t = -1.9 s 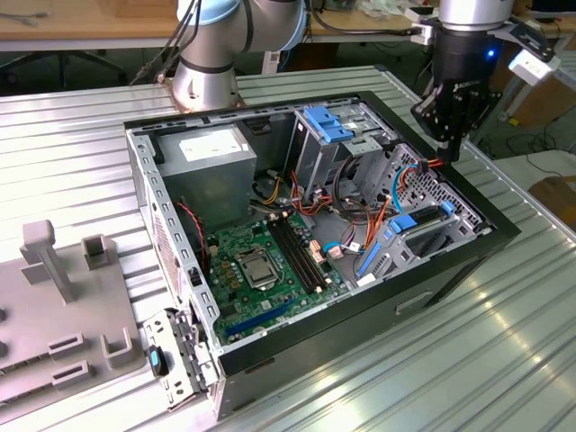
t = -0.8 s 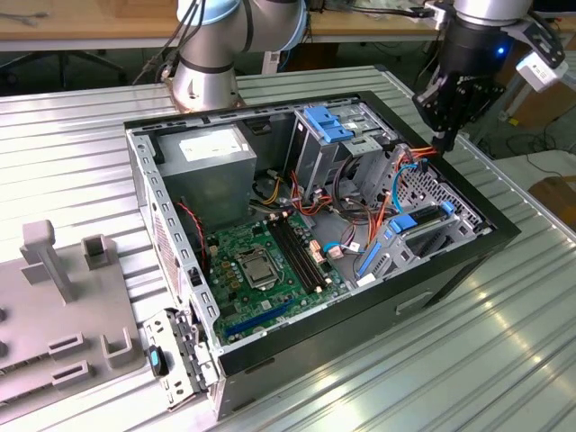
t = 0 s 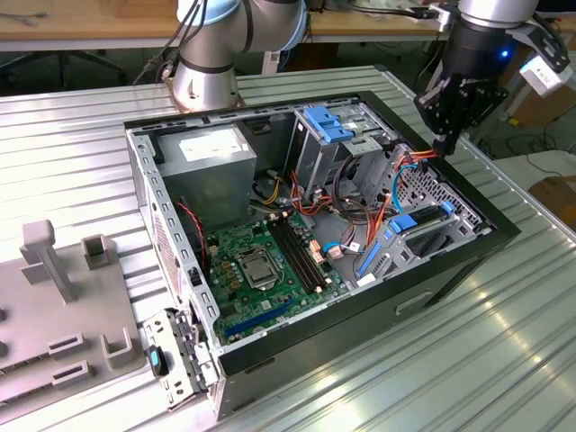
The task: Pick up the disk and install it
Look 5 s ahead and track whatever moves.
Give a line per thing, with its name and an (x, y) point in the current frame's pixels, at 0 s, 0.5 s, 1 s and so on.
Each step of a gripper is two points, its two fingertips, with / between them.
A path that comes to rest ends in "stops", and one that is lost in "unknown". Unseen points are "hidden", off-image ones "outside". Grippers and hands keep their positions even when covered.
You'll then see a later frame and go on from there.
black power connector with orange wires: (441, 154) (440, 156) (439, 157) (438, 158) (437, 159) (436, 160) (434, 161) (432, 162) stops
gripper: (443, 150)/(440, 151) (442, 152)/(438, 152) (442, 153)/(438, 153) (441, 154)/(436, 154) (440, 155)/(435, 155) (438, 156)/(434, 155) (437, 156)/(433, 156) (435, 157)/(431, 156) (434, 157)/(429, 156) stops

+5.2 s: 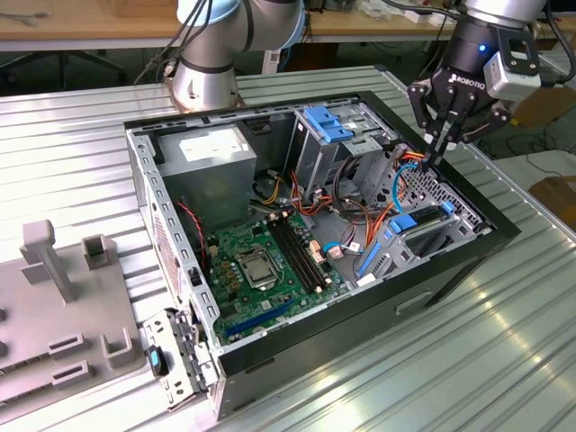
black power connector with orange wires: (429, 163) (435, 167) (439, 171) (440, 174) (442, 176) (443, 179) (444, 181) (442, 182) (439, 183) stops
gripper: (433, 158)/(428, 157) (439, 163)/(434, 161) (442, 166)/(437, 164) (442, 168)/(438, 166) (448, 173)/(443, 171) (449, 177)/(445, 175) (447, 178)/(443, 175) (445, 179)/(440, 177) (443, 179)/(439, 177) stops

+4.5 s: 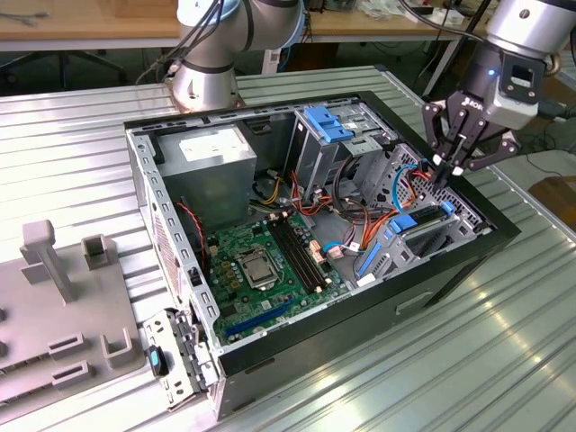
black power connector with orange wires: (436, 184) (436, 184) (435, 185) (434, 186) (433, 187) (433, 189) (435, 194) (436, 197) (434, 199) stops
gripper: (441, 181)/(437, 178) (440, 182)/(436, 179) (439, 182)/(435, 179) (438, 183)/(434, 180) (436, 184)/(433, 181) (436, 185)/(432, 182) (438, 188)/(434, 185) (439, 193)/(435, 190) (436, 196)/(433, 193) (435, 198)/(431, 195) (433, 199)/(430, 196)

